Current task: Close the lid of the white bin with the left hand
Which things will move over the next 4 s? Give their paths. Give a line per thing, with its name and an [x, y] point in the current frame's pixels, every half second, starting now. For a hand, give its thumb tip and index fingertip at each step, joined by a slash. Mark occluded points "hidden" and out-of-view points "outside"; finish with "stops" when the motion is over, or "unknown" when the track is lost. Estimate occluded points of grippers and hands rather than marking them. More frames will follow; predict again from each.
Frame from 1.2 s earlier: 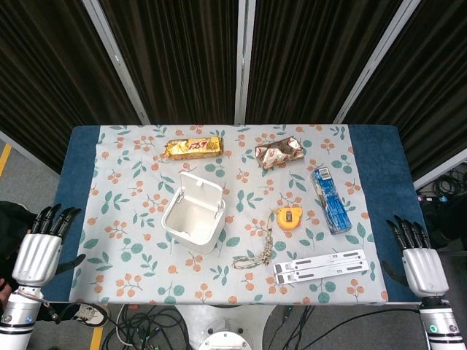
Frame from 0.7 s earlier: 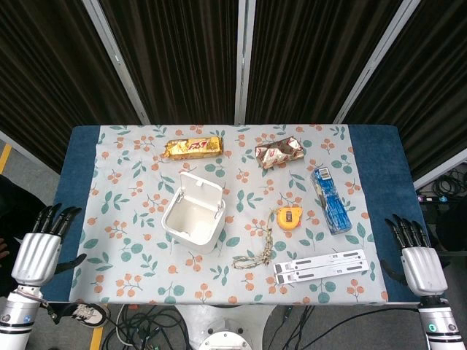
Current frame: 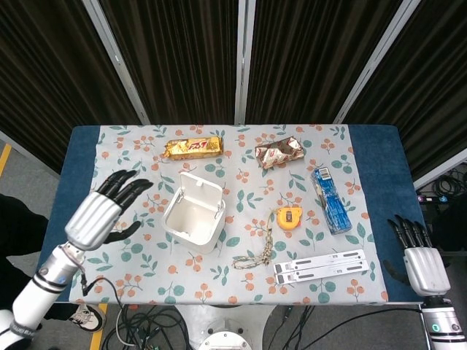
left robot hand: [139, 222]/[153, 183] [187, 218]/[210, 182] [197, 217]/[222, 184] [187, 229]/[213, 197] [175, 240]/[200, 210] [168, 248]/[191, 219] [165, 253]/[185, 223] [146, 245]/[160, 212] [118, 230]/[124, 193]

